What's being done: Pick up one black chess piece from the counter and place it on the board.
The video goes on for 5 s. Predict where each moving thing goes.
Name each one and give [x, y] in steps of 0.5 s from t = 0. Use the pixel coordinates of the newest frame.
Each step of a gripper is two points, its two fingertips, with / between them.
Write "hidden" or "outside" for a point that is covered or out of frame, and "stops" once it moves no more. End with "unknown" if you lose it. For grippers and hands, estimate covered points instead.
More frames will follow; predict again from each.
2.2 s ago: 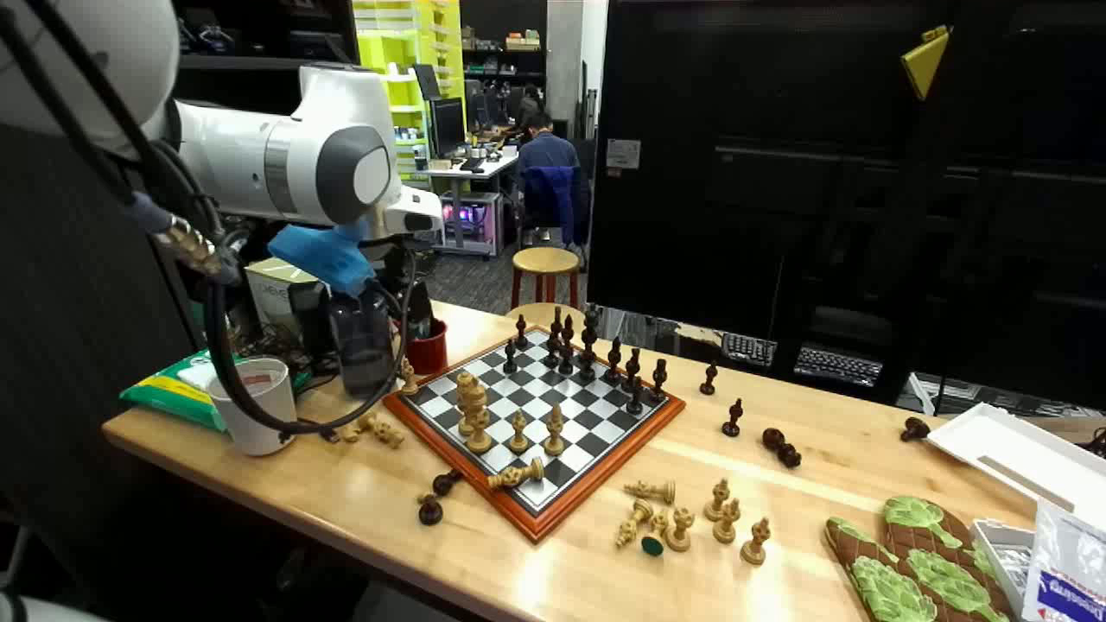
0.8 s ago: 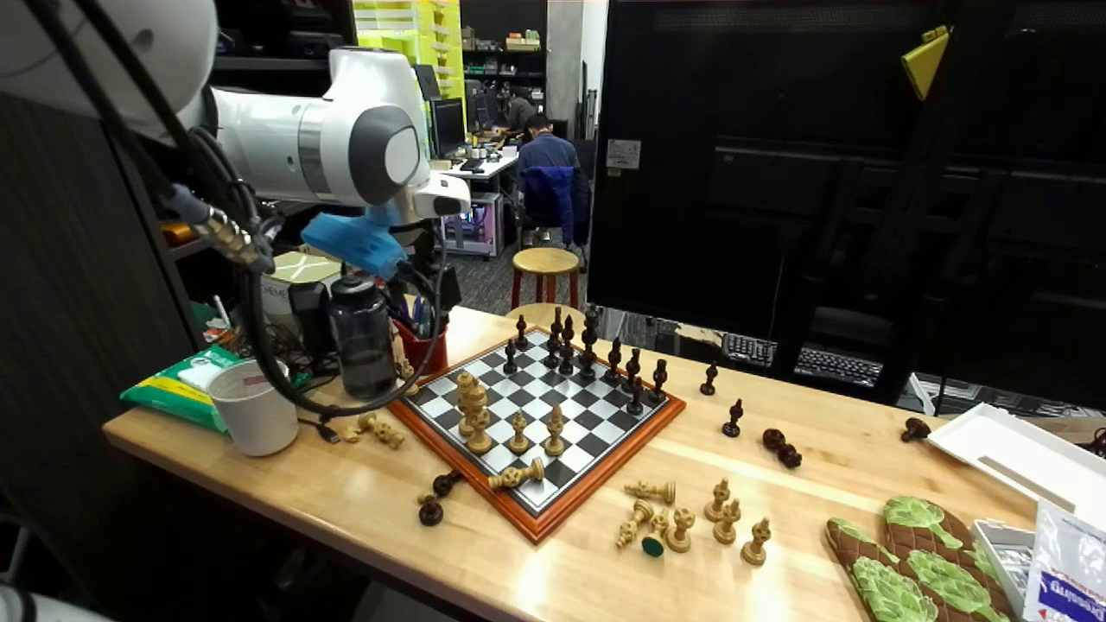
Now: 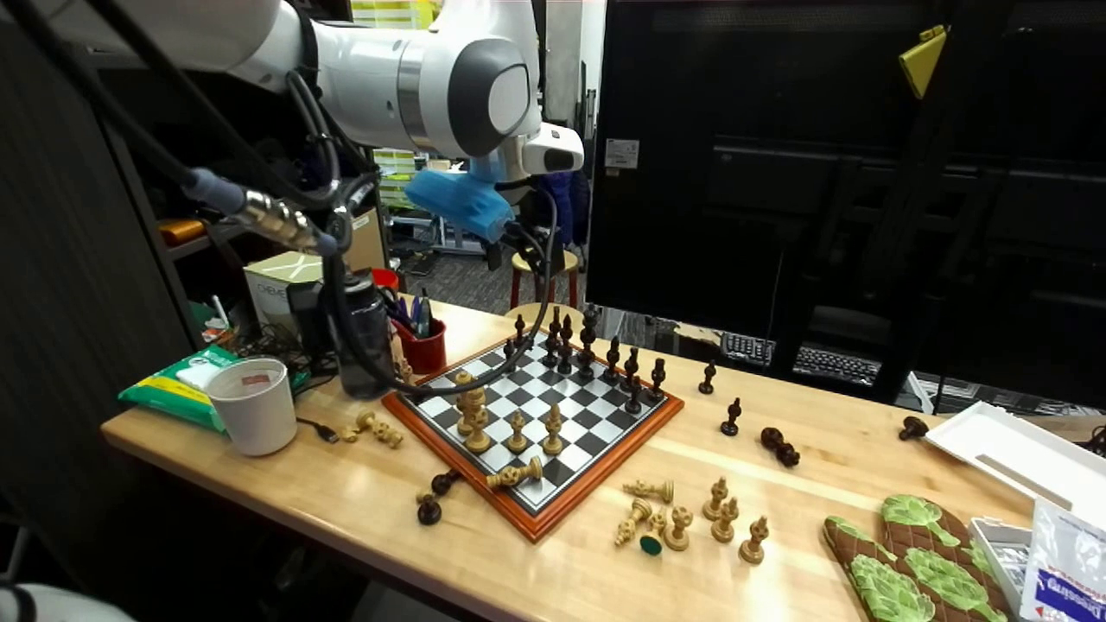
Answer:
gripper: [542, 296]/[499, 272] [543, 298]/[499, 275] [594, 305]/[549, 285] [624, 306]/[579, 286] [629, 308]/[585, 288] [672, 321]/[628, 299] [715, 335]/[672, 309] [727, 344]/[686, 315] [728, 350]/[686, 320] [744, 383]/[704, 350] [742, 397]/[703, 363]

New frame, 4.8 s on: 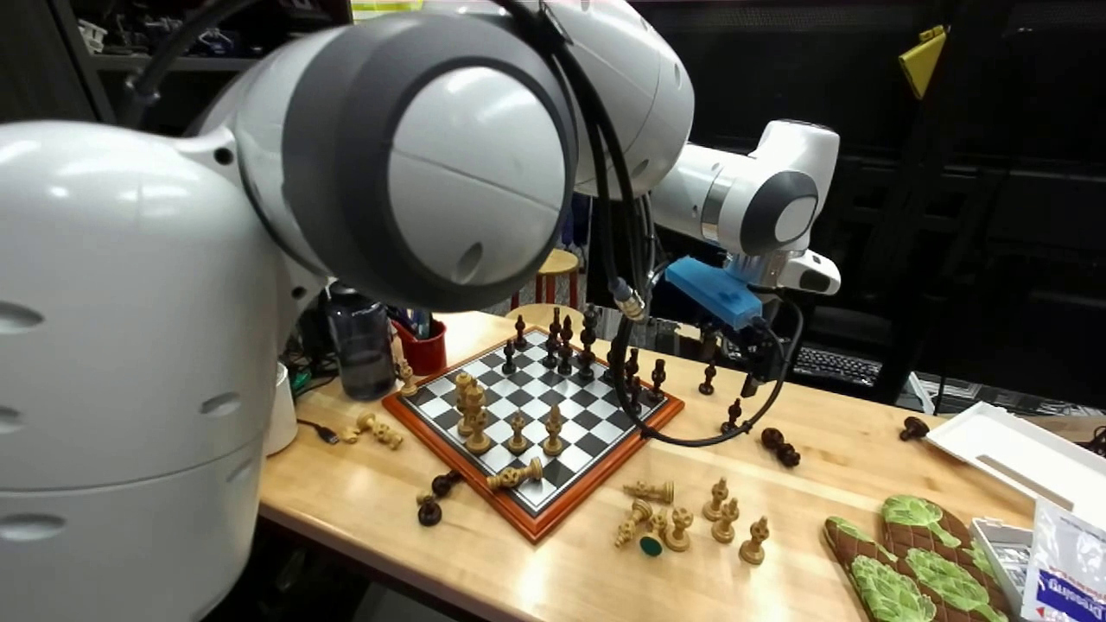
black chess bishop: [733, 418] [733, 418] [733, 418] [733, 418] [733, 418] [733, 418] [733, 418] [733, 418] [721, 402] [699, 374] [664, 359]
gripper: [745, 395]/[706, 361] [744, 402]/[706, 368] [753, 418]/[713, 383] [754, 420]/[714, 386] [746, 428]/[708, 395] [747, 429]/[709, 397] [736, 426]/[716, 410] [735, 425]/[725, 417] [722, 408]/[711, 401] [703, 376]/[692, 370] [668, 360]/[655, 354]

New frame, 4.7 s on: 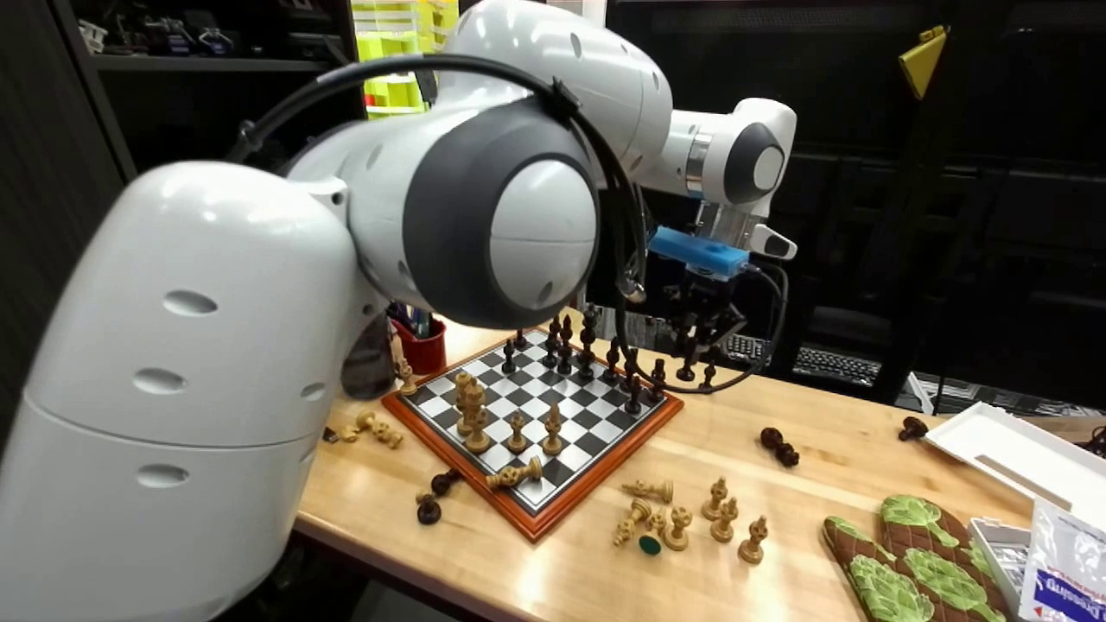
black chess bishop: [688, 363] [642, 356] [613, 365] [609, 368] [607, 368] [608, 371] [615, 375] [620, 379] [620, 383] stops
gripper: [689, 366]/[677, 360] [650, 359]/[637, 352] [619, 369]/[607, 363] [614, 374]/[601, 369] [615, 379]/[602, 374] [616, 378]/[604, 374] [623, 374]/[611, 371] [630, 383]/[617, 380] [628, 383]/[616, 380] [623, 383]/[610, 380] [620, 388]/[608, 385]

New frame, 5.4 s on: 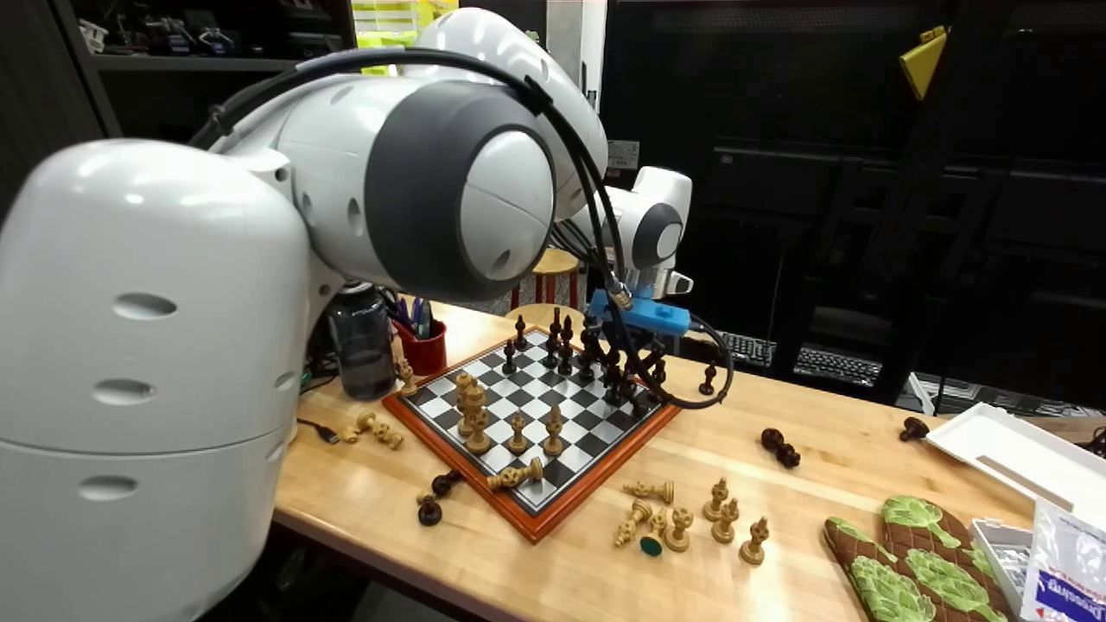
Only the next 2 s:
gripper: [619, 390]/[607, 387] [627, 391]/[600, 384] [650, 384]/[601, 371] [667, 365]/[615, 353] [655, 348]/[600, 334]

